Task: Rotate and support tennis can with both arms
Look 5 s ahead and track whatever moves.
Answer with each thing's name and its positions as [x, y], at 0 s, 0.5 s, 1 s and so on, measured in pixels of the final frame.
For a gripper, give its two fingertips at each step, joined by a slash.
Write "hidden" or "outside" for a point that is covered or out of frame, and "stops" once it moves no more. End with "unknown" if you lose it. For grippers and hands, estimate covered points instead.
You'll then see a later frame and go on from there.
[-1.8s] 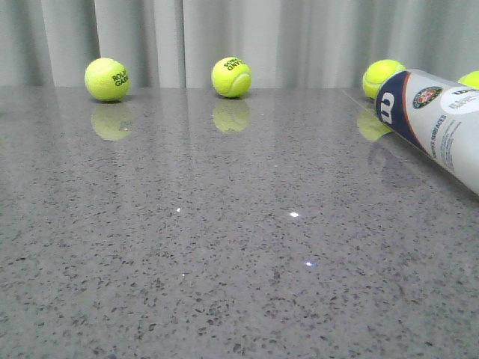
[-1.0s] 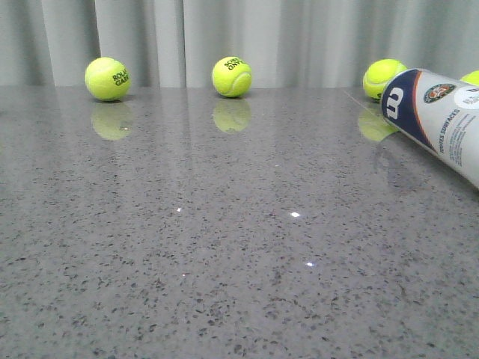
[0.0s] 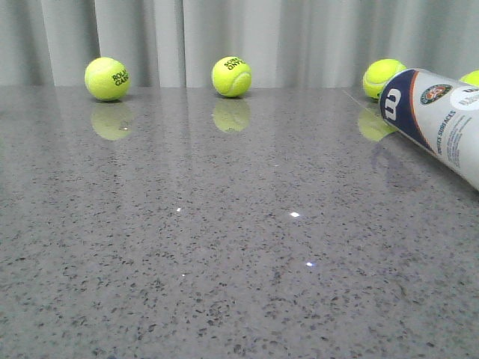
Wilson tennis ball can: [453, 124] [447, 124] [417, 94] [388, 64] [331, 90] [291, 120] [289, 130] stops
right black gripper: outside [472, 42]/[478, 37] [417, 53]/[426, 41] [363, 64]/[374, 46] [318, 111]/[316, 86] [293, 148]/[281, 118] [298, 152]/[280, 121] [317, 103]/[299, 73] [332, 55]/[320, 38] outside outside

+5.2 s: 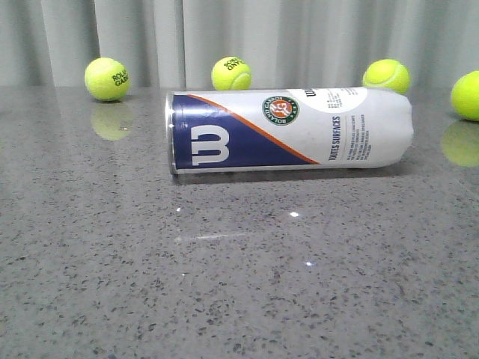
Wilson tennis ball can: [289, 130] [289, 130] [289, 130] [289, 130] [289, 130] [289, 130] [325, 115] [293, 41] [186, 30] [159, 29] [169, 44]
left black gripper: outside outside outside outside [97, 58]/[59, 110] [251, 64]/[206, 133] [275, 62]/[268, 74] [252, 0]/[244, 0] outside outside outside

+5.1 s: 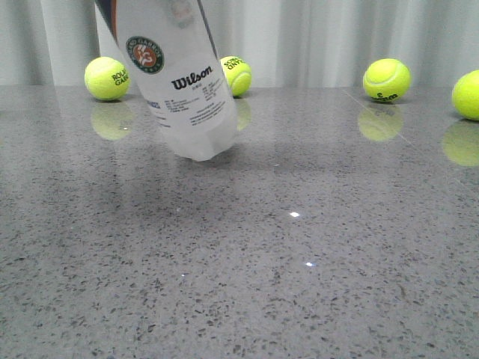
Wilson tennis ball can: [170, 48] [183, 55] [212, 59] [222, 60] stops

